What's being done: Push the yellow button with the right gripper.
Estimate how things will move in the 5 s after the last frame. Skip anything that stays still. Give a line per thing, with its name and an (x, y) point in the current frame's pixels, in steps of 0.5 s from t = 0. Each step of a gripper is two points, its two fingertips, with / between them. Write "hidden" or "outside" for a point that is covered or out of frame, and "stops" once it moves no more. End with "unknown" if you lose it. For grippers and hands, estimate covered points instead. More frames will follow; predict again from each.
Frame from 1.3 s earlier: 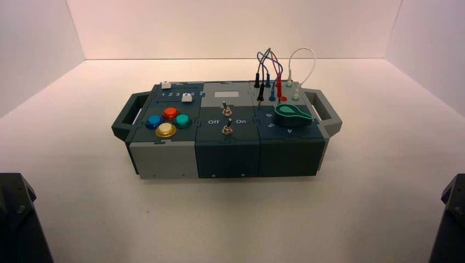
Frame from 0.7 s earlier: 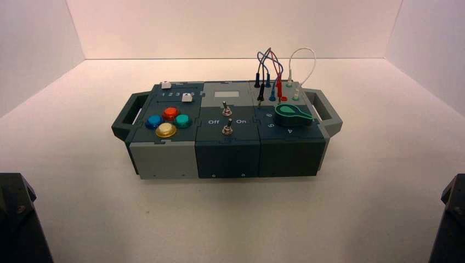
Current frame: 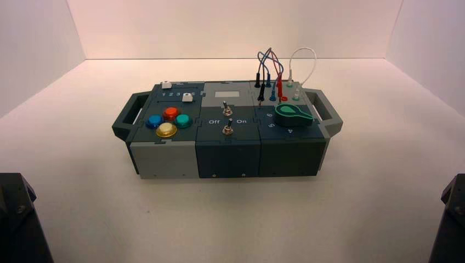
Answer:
robot's right gripper: outside outside (248, 21)/(249, 21) (212, 61)/(212, 61) (182, 92)/(182, 91) (176, 109)/(176, 109) (163, 120)/(163, 120) (162, 129)/(162, 129) (164, 130)/(164, 130) (171, 100)/(171, 100) (183, 110)/(183, 110)

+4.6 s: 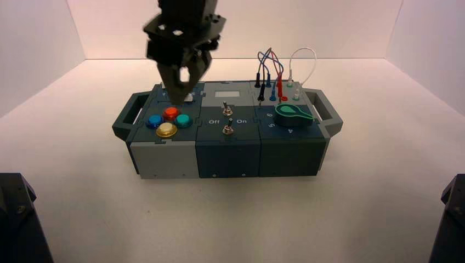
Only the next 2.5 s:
robot's right gripper: (176, 104)/(176, 104) (181, 111)/(182, 111) (170, 122)/(171, 122) (168, 123)/(168, 123) (165, 129)/(165, 129) (169, 117)/(169, 116)

